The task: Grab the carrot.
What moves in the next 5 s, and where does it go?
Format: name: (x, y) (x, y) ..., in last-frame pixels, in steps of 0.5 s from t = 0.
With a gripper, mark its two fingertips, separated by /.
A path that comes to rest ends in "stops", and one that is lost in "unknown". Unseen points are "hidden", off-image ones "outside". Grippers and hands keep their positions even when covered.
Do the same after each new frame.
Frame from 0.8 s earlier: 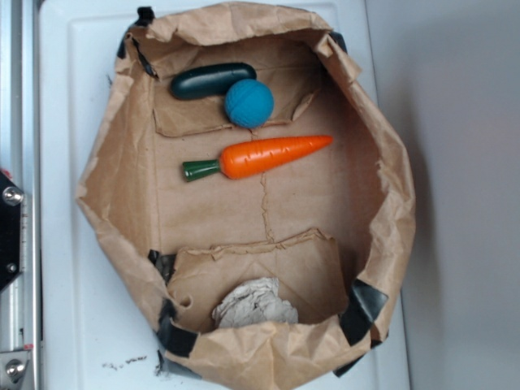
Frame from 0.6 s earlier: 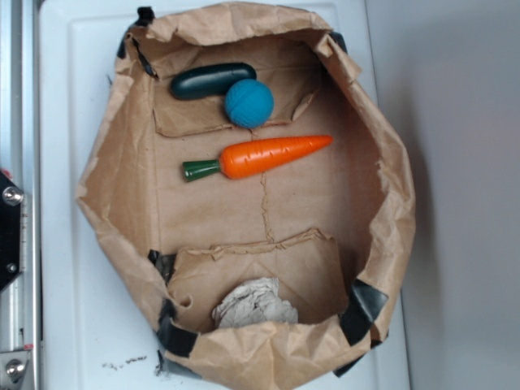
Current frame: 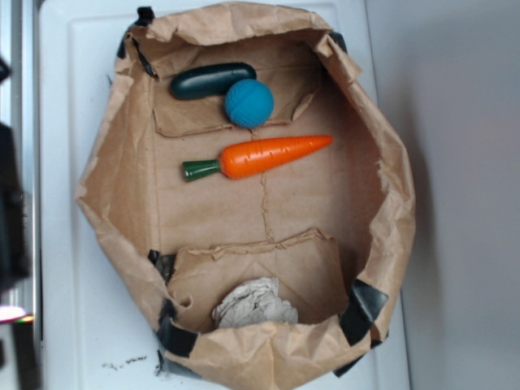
orange toy carrot: (258, 157) (258, 157) (258, 157) (258, 157) (258, 157) (258, 157) (258, 157) (258, 161) (262, 180) (264, 188) (264, 188)
black robot gripper: outside (119, 148)/(134, 310) (163, 136)/(177, 293) (206, 123)/(218, 273) (242, 109)/(254, 236) (263, 100)/(274, 209) (226, 115)/(237, 221) (239, 135)/(254, 234) (227, 140)/(243, 244) (214, 121)/(229, 228) (222, 123)/(238, 225)

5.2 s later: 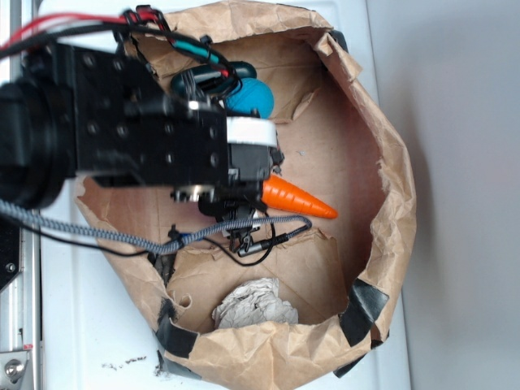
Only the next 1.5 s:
orange toy carrot: (264, 188) (264, 190) (271, 193) (269, 198)
black robot gripper: (225, 124)/(242, 224) (224, 132)/(241, 234) (248, 137)/(262, 232) (245, 140)/(258, 238)

